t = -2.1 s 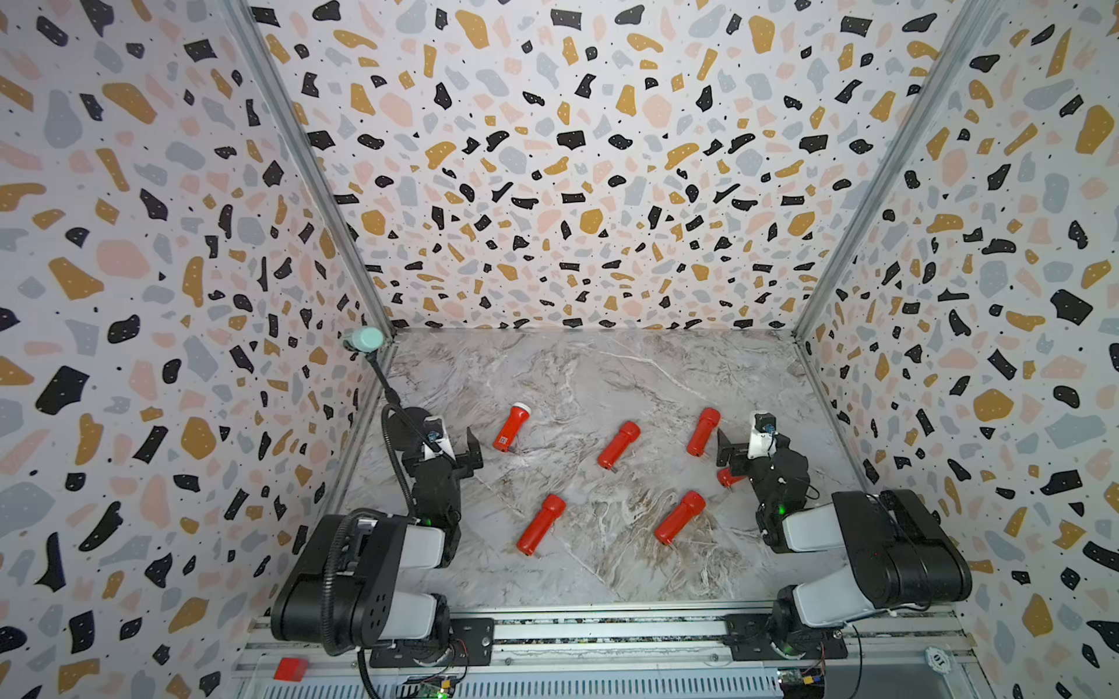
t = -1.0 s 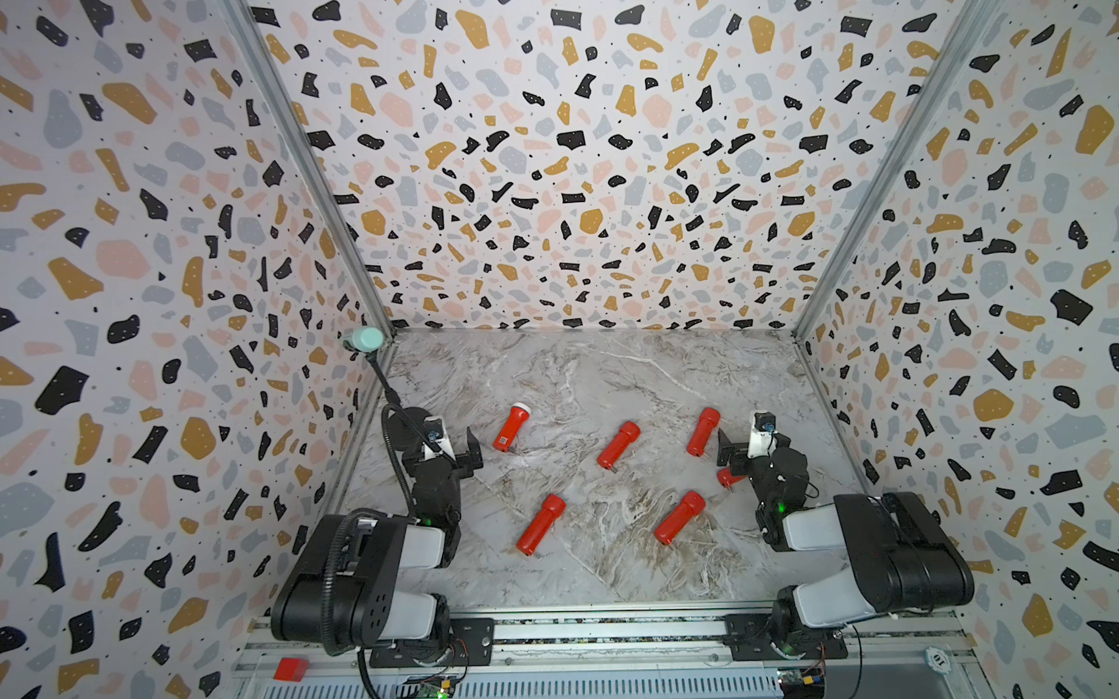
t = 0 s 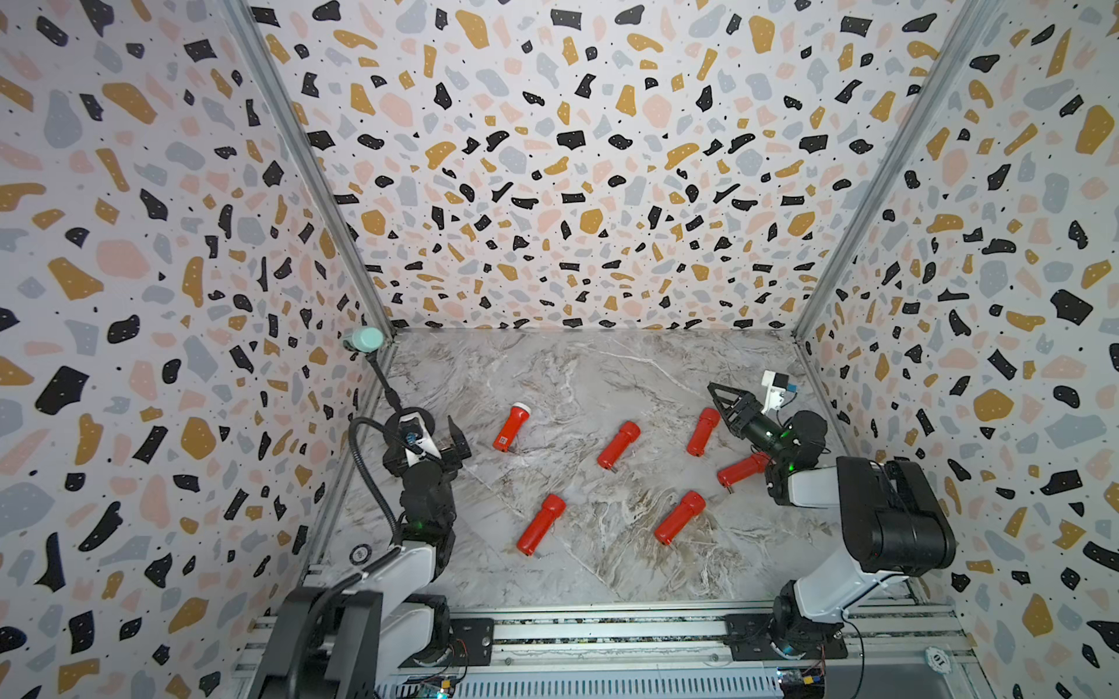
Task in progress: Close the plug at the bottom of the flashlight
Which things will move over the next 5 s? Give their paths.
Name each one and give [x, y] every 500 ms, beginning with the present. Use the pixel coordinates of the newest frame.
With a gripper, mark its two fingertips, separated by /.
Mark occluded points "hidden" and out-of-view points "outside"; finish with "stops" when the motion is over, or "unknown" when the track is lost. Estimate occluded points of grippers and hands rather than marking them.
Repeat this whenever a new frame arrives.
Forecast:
left gripper: [416, 414]/[449, 416] [404, 395]/[430, 384] [438, 386]/[465, 381] [471, 389]/[500, 389] [492, 423]/[524, 427] [499, 429]/[531, 432] stops
right gripper: [708, 384]/[740, 391] [715, 369]/[752, 369] [676, 403]/[706, 408] [643, 436]/[667, 446] [634, 458]/[654, 473] [626, 464]/[646, 483] stops

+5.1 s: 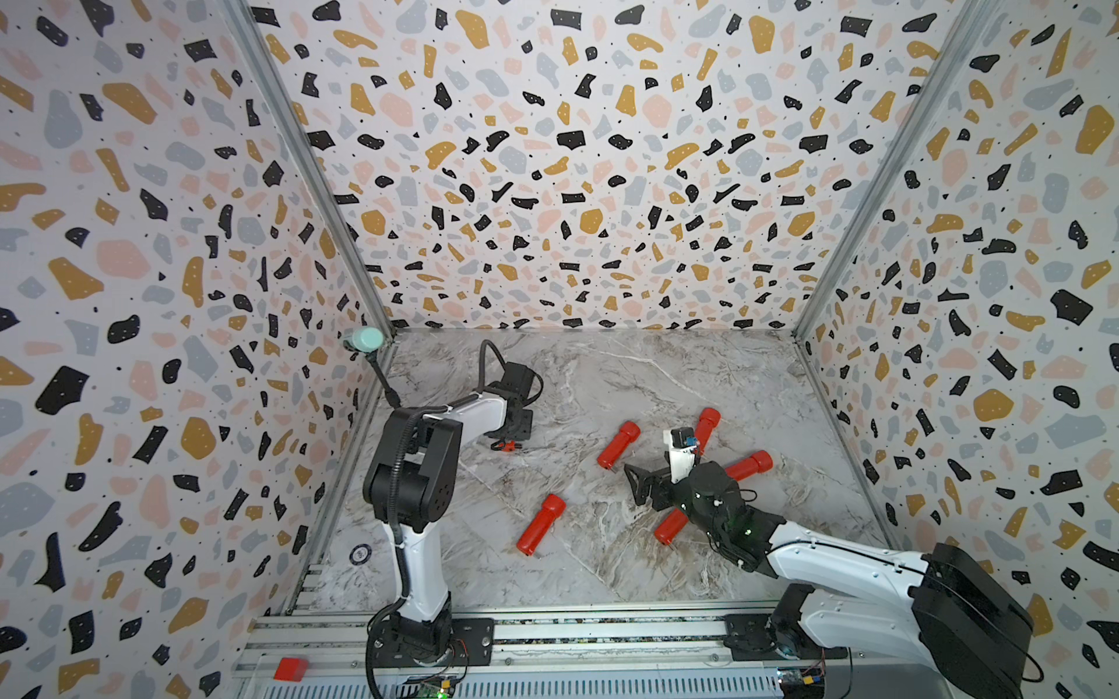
red flashlight with white head: [512, 426] [511, 426] [518, 408] [533, 395] [549, 396] [563, 403] [572, 410] [576, 413] [579, 416] stops
left gripper: [502, 433]/[528, 439] [501, 432]/[526, 438] [508, 413]/[532, 417] [526, 399]/[546, 401] [545, 398]/[561, 399] [560, 403]/[574, 405] [569, 409]/[583, 410] [572, 411]/[585, 413] [574, 413]/[588, 415] stops
right gripper: [622, 467]/[642, 488] [622, 467]/[642, 488] [621, 469]/[640, 493] [624, 458]/[641, 478] [625, 440]/[640, 449] [605, 434]/[615, 437] [594, 435]/[603, 439] stops

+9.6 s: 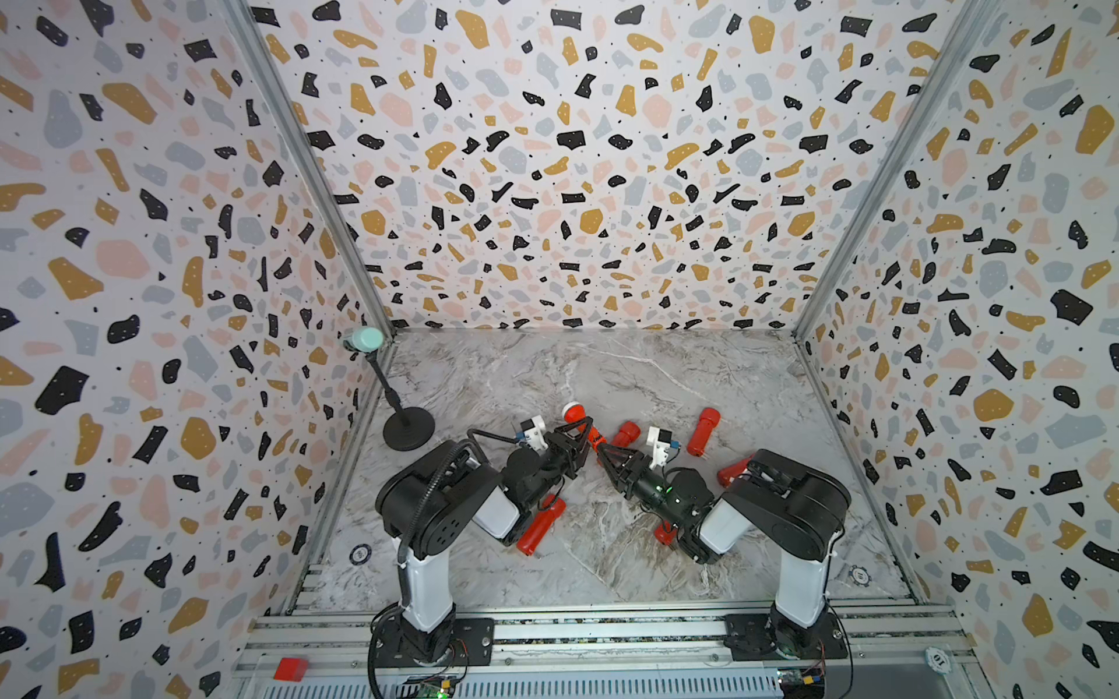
red flashlight with white head: [584, 425] [584, 425] [584, 424] [585, 424] [587, 422] [584, 412] [580, 399] [558, 395] hidden hidden hidden
left gripper: [579, 423]/[591, 423] [579, 422]/[591, 422] [579, 420]/[591, 420] [580, 421]/[592, 421] [582, 420]/[595, 419] [579, 411]/[594, 409] [575, 398]/[590, 397] [553, 396]/[571, 396] [532, 399]/[552, 401] [519, 407]/[541, 410] [510, 416]/[532, 419]
right gripper: [598, 446]/[600, 449] [599, 446]/[601, 449] [600, 446]/[601, 449] [602, 447]/[604, 450] [604, 446]/[607, 451] [609, 443]/[614, 450] [616, 440]/[624, 449] [607, 443]/[620, 462] [597, 455]/[616, 481] [592, 470]/[615, 500] [587, 485]/[612, 517]

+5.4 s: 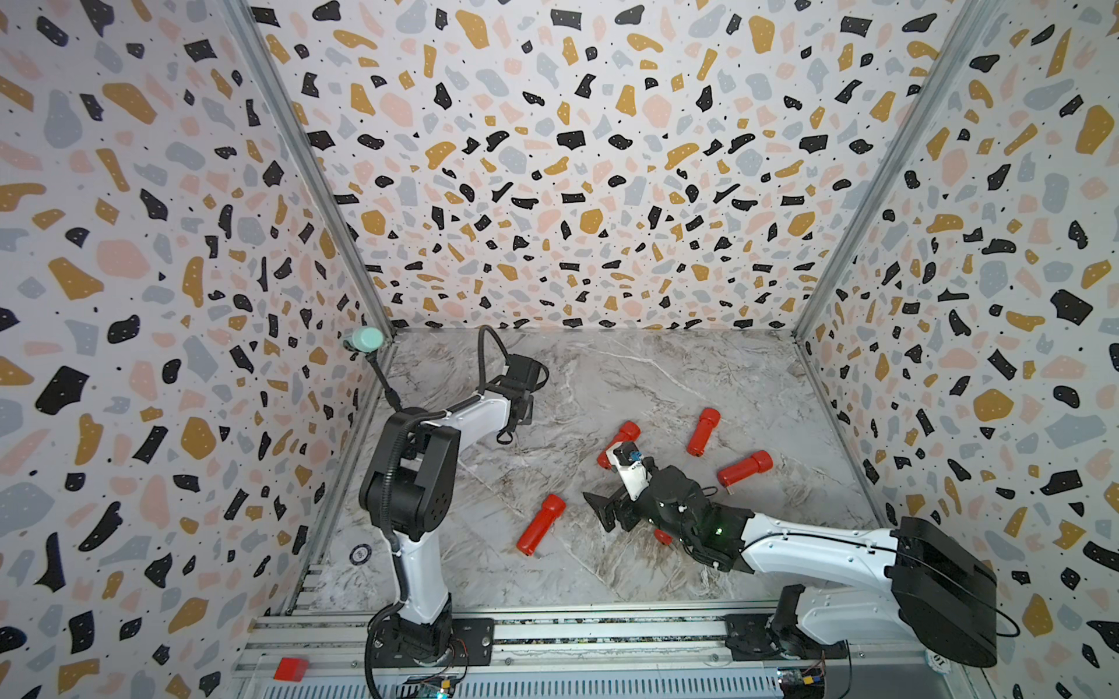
left gripper: [509, 419]/[530, 423] [499, 424]/[521, 427] [495, 422]/[522, 425] [494, 421]/[523, 424] [493, 420]/[524, 423] [493, 419]/[525, 423] [494, 414]/[525, 418] [496, 409]/[527, 412] [508, 449]/[537, 455] [532, 510]/[558, 521] [536, 528]/[562, 541]

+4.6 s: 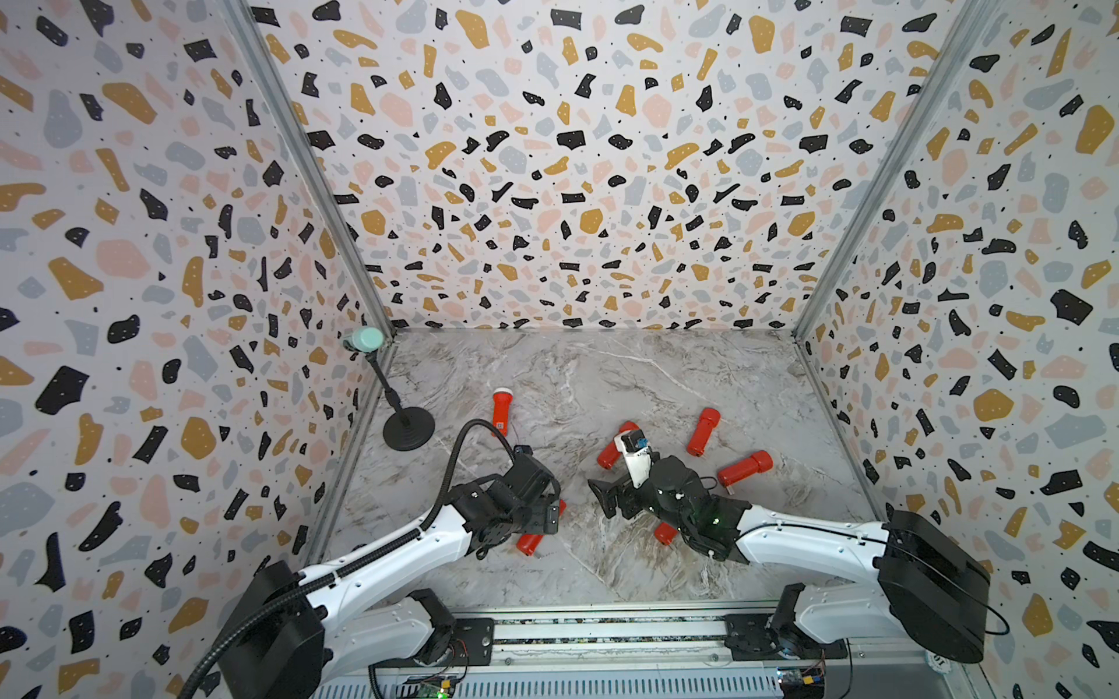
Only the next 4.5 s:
all-red flashlight: [540, 523] [540, 523] hidden hidden hidden [548, 528] [549, 528] [559, 514] hidden [631, 386]
left gripper: [532, 514]/[558, 526] [537, 531]/[563, 545] [533, 535]/[558, 549] [535, 533]/[558, 546] [537, 532]/[559, 544] [539, 531]/[560, 542] [540, 531]/[561, 542] [552, 516]/[573, 527] [584, 475]/[605, 483] [615, 413]/[635, 416]
right gripper: [587, 481]/[610, 512] [587, 489]/[612, 521] [587, 509]/[621, 538] [586, 517]/[620, 546] [584, 525]/[619, 553] [582, 531]/[619, 559] [582, 529]/[619, 557] [593, 516]/[627, 550] [615, 488]/[645, 528] [635, 462]/[660, 503]

